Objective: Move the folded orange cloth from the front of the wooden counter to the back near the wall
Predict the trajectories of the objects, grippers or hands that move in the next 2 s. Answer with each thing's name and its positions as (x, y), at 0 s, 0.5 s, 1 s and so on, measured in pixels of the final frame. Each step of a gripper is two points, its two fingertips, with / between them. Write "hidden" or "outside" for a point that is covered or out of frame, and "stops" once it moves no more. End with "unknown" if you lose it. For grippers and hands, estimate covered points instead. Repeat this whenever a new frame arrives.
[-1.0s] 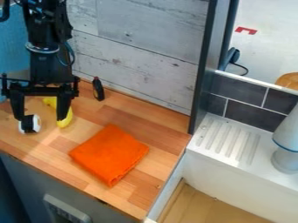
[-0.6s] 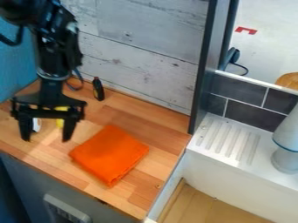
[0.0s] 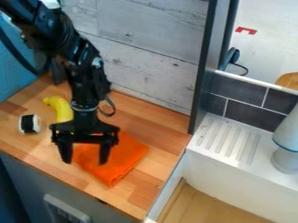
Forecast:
folded orange cloth: (109, 154) (110, 154) (113, 151) (129, 129) (137, 116)
black robot gripper: (68, 163)/(102, 164) (82, 159)/(115, 161) (90, 157)/(120, 160) (109, 135)/(136, 136) (119, 121)/(145, 121)

